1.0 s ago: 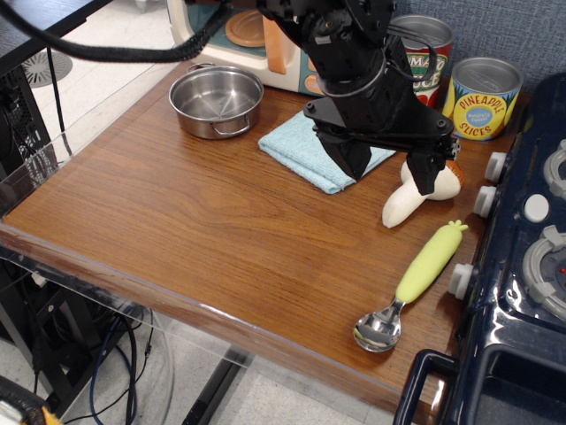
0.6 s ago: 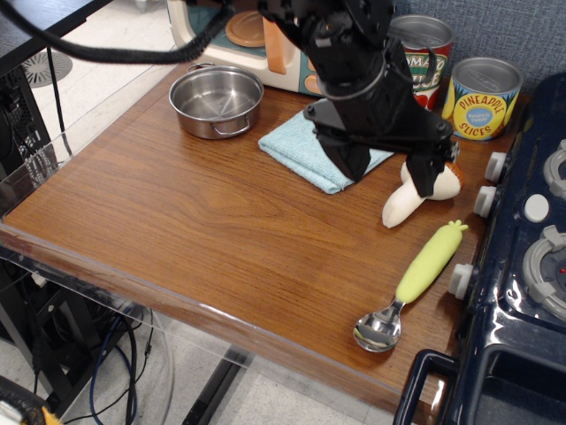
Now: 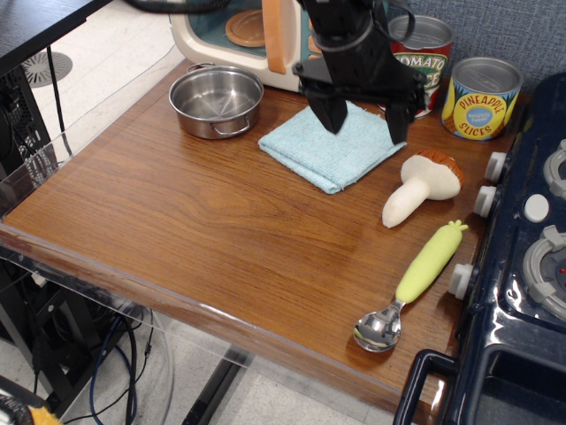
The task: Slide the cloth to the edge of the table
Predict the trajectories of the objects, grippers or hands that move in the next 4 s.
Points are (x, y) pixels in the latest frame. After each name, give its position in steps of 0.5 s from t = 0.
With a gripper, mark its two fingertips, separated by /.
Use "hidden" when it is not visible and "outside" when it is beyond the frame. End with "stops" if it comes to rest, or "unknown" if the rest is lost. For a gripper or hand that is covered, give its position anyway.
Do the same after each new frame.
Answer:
light blue folded cloth: (332, 144) (332, 144) (332, 144) (325, 154) (313, 169) (276, 216) (236, 266) (235, 263) (234, 261)
black robot gripper: (334, 133)/(398, 143) (331, 124)/(390, 136) (327, 115)/(382, 129) (309, 142)/(361, 155) (297, 156)/(350, 168) (259, 204)/(316, 217) (215, 257)/(278, 272) (219, 219)/(284, 232) (224, 182)/(291, 193)

